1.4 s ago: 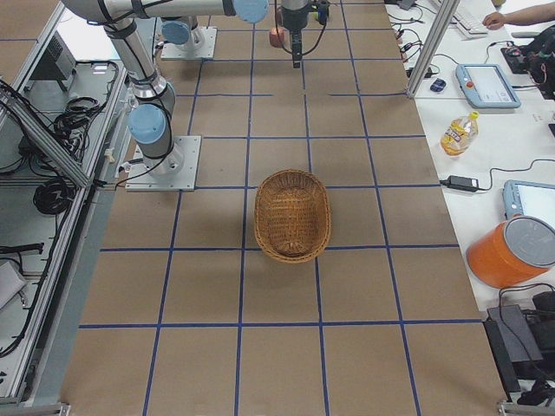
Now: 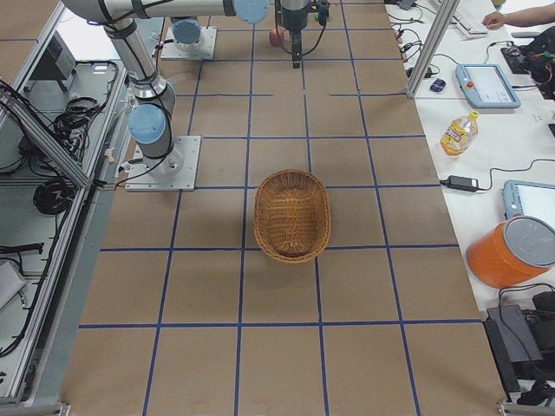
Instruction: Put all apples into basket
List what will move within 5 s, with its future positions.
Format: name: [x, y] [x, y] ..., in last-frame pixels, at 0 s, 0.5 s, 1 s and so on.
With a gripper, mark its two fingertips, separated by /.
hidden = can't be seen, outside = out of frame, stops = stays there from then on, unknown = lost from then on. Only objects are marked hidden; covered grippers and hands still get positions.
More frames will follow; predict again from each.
red apple: [277, 37] [277, 37] [277, 37] [279, 45] [281, 62] [283, 79] [285, 90] stops
robot's left gripper: [279, 7]/[279, 17] [279, 22]/[278, 32] [280, 29]/[279, 39] [280, 30]/[279, 38] [285, 51]/[284, 60] [282, 76]/[282, 84] [291, 73]/[292, 83] [303, 24]/[306, 34] outside/[298, 4] [289, 1]/[286, 8] [285, 10]/[282, 17]
robot's right gripper: [296, 50]/[297, 68] [295, 50]/[297, 68] [295, 51]/[296, 68] [295, 51]/[296, 69] [295, 51]/[296, 69] [295, 51]/[296, 69] [297, 53]/[298, 71] [304, 60]/[304, 76] [297, 70]/[296, 83] [293, 78]/[293, 92] [290, 80]/[290, 94]

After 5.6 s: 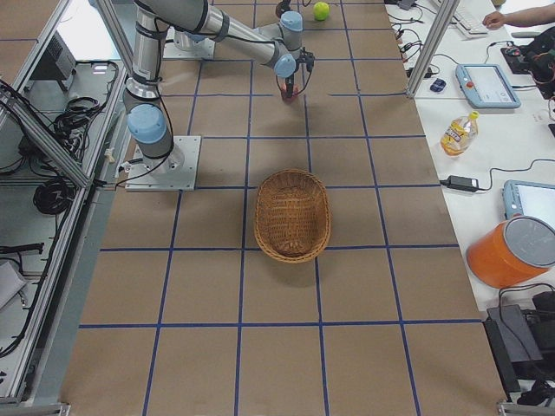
red apple: [289, 93] [303, 90] [302, 134] [299, 177] [301, 184] [302, 192] stops
dark purple apple: [284, 10] hidden hidden [301, 78] hidden hidden hidden [308, 87] [310, 87] [314, 88] [318, 94]
robot's left gripper: [285, 9]/[281, 15] [291, 11]/[286, 17] [303, 41]/[299, 47] [303, 77]/[301, 86] [308, 74]/[306, 86] [317, 41]/[316, 53] [318, 8]/[315, 18] outside/[315, 5] outside/[318, 8] [323, 1]/[319, 10] [322, 6]/[318, 14]
robot's right gripper: [289, 85]/[289, 97] [303, 80]/[303, 93] [307, 124]/[309, 139] [295, 171]/[298, 188] [294, 166]/[298, 186] [301, 119]/[303, 138] [311, 86]/[310, 102] [311, 74]/[308, 89] [306, 80]/[304, 94] [310, 81]/[308, 93] [316, 86]/[313, 100]

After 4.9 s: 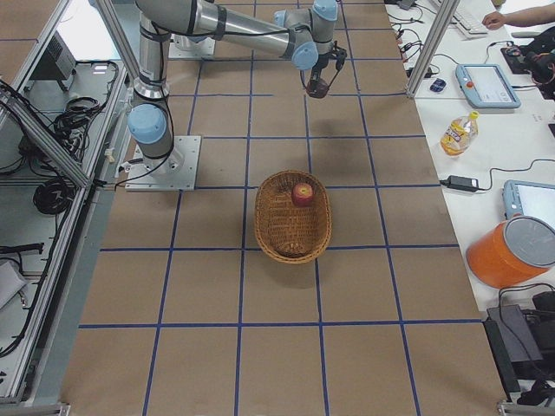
dark purple apple: [317, 88] [322, 130] [320, 166] [312, 200] [309, 213] stops
green apple: hidden [320, 12] [317, 34] [311, 71] [308, 87] [307, 90] [306, 93] [306, 93] [306, 93] [308, 92] [310, 98]
robot's left gripper: [322, 6]/[318, 14] [321, 5]/[317, 12] [318, 27]/[316, 35] [312, 70]/[314, 80] [307, 77]/[309, 88] [318, 24]/[317, 35] outside outside stops
robot's right gripper: [315, 84]/[312, 97] [318, 119]/[320, 135] [314, 180]/[321, 199] [301, 194]/[309, 215] [304, 164]/[311, 185] [313, 109]/[314, 127] [315, 77]/[313, 92] [310, 72]/[308, 87] [308, 77]/[307, 91] [308, 86]/[308, 99] [312, 86]/[313, 98]

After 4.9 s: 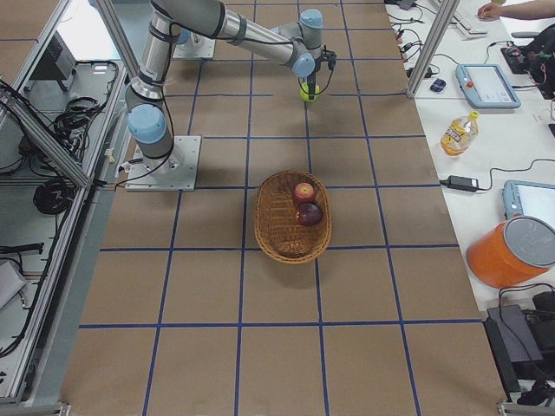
green apple: [310, 92] [312, 136] [315, 181] [314, 211] [310, 224] [306, 235] stops
robot's right gripper: [311, 87]/[311, 99] [322, 101]/[326, 114] [321, 165]/[328, 182] [309, 211]/[317, 231] [302, 214]/[314, 236] [303, 182]/[315, 205] [301, 111]/[306, 135] [296, 57]/[294, 76] [292, 47]/[289, 65] stops

